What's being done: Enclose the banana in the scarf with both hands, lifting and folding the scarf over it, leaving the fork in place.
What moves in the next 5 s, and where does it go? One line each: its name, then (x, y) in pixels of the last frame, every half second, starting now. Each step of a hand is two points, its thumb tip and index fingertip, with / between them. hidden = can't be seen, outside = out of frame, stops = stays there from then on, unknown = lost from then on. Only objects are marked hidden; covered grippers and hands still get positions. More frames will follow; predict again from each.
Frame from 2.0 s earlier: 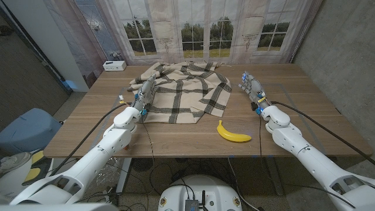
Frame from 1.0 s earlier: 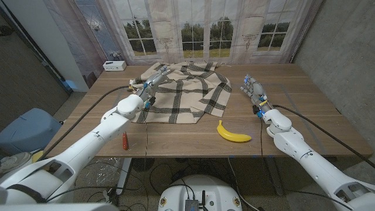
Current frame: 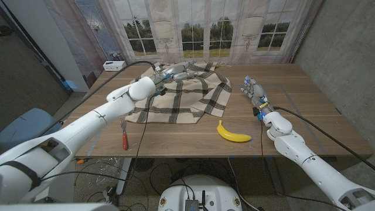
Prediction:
left robot hand: (197, 73)/(195, 62) (208, 78)/(211, 64) (219, 85)/(224, 70) (227, 93)/(235, 79) (233, 101)/(243, 87) (234, 110)/(246, 96) (234, 118)/(248, 107) (228, 124)/(242, 114) (225, 129)/(238, 120) (224, 133)/(235, 125) (224, 135)/(233, 129)
right robot hand: (241, 89)/(246, 80) (241, 89)/(245, 80) (240, 88)/(244, 79) (242, 88)/(246, 79) (246, 87)/(251, 79) (250, 87)/(255, 79) (253, 89)/(257, 81) (253, 91)/(258, 83) (254, 92)/(258, 85) (255, 94)/(258, 86) (254, 95)/(258, 87)

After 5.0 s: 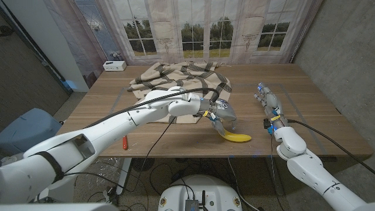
yellow banana: (233, 135) (233, 135) (233, 136) (232, 137) (232, 133) (231, 129) (230, 116) (225, 104) (215, 94) (204, 88) (193, 84)
left robot hand: (224, 135)/(233, 129) (223, 137)/(233, 131) (221, 136)/(232, 132) (219, 134)/(231, 132) (219, 132)/(229, 128) (220, 131)/(228, 124) (219, 120)/(226, 111) (214, 109)/(221, 100) (207, 102)/(211, 91) (196, 96)/(200, 85) (186, 91)/(189, 81)
right robot hand: (254, 96)/(258, 87) (255, 96)/(258, 88) (254, 96)/(258, 88) (253, 95)/(257, 87) (253, 95)/(257, 87) (253, 94)/(256, 87) (252, 94)/(256, 86) (251, 93)/(254, 85) (249, 91)/(252, 83) (247, 90)/(249, 82) (245, 89)/(247, 81)

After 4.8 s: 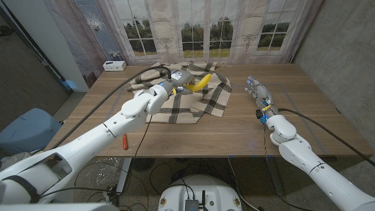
yellow banana: (197, 85) (188, 82) (180, 81) (176, 80) (176, 89) stops
left robot hand: (190, 93)/(193, 82) (182, 90)/(185, 79) (176, 88)/(177, 77) (174, 87)/(173, 77) (176, 86)/(175, 73) (176, 91)/(174, 78) (176, 95)/(174, 83) (178, 102)/(176, 89) (178, 109)/(174, 96) (176, 114)/(172, 100) (174, 115)/(168, 104)
right robot hand: (246, 89)/(248, 81) (244, 88)/(247, 80) (244, 88)/(246, 79) (244, 87)/(246, 79) (244, 88)/(246, 80) (242, 89)/(241, 81) (240, 91)/(236, 81) (235, 91)/(231, 84) (228, 92)/(226, 87) (222, 95)/(222, 89) (219, 99)/(219, 92)

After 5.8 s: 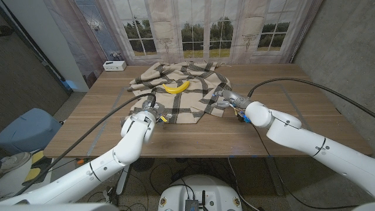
yellow banana: (176, 89) (176, 89) (176, 89) (176, 89) (176, 89) (176, 89) (176, 89) (176, 89) (176, 89) (178, 92) (182, 97)
beige plaid scarf: (180, 93) (179, 93) (179, 93) (179, 93) (179, 93) (179, 93) (180, 92) (180, 91) (182, 91) (185, 92) (191, 95)
left robot hand: (171, 116)/(162, 109) (169, 117)/(160, 110) (167, 118)/(157, 110) (166, 117)/(156, 110) (166, 113)/(157, 107) (167, 112)/(156, 106) (165, 111)/(155, 106) (164, 111)/(154, 105) (165, 109)/(156, 104) (167, 108)/(163, 101) (175, 108)/(175, 101)
right robot hand: (213, 105)/(213, 96) (213, 107)/(212, 97) (212, 109)/(211, 99) (213, 112)/(211, 102) (214, 115)/(212, 105) (217, 114)/(215, 107) (219, 112)/(219, 106) (226, 106)/(226, 100) (239, 98)/(238, 93) (252, 97)/(250, 91) (264, 97)/(264, 91)

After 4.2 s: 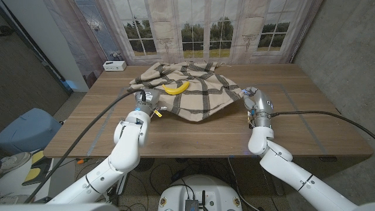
yellow banana: (176, 90) (179, 94) (185, 99) (191, 104) hidden (196, 108) hidden hidden hidden hidden hidden
beige plaid scarf: (182, 90) (186, 93) (194, 96) (201, 100) (203, 99) (199, 98) (194, 96) (189, 94) (185, 87) (182, 83) (180, 81)
left robot hand: (166, 108)/(157, 103) (168, 108)/(167, 100) (180, 108)/(181, 101) (192, 107)/(195, 101) (194, 102)/(197, 96) (185, 100)/(188, 93) (177, 93)/(177, 86) (172, 78)/(165, 71) (163, 67)/(151, 55) (159, 60)/(145, 45) (157, 57)/(144, 43)
right robot hand: (245, 96)/(243, 91) (257, 97)/(255, 91) (270, 97)/(270, 91) (283, 96)/(284, 90) (287, 92)/(289, 87) (280, 83)/(281, 77) (268, 71)/(269, 65) (256, 59)/(256, 52) (245, 48)/(244, 42) (235, 40)/(234, 35) (228, 36)/(227, 31)

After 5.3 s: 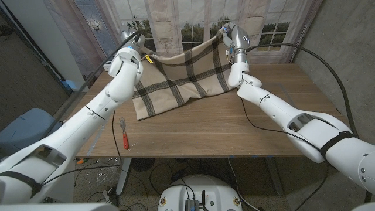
left robot hand: (156, 56)/(144, 43) (154, 61)/(141, 48) (153, 65)/(139, 52) (152, 68)/(138, 55) (151, 70)/(136, 57) (153, 77)/(139, 64) (158, 88)/(146, 75) (163, 97)/(151, 83) (162, 99)/(148, 88) (163, 101)/(151, 92) (165, 103)/(154, 94)
right robot hand: (224, 35)/(223, 29) (216, 42)/(214, 37) (209, 48)/(207, 44) (213, 48)/(213, 44) (218, 49)/(219, 43) (223, 54)/(225, 47) (218, 58)/(220, 52) (216, 63)/(217, 56) (217, 66)/(219, 61) (220, 69)/(221, 63) (223, 70)/(223, 64)

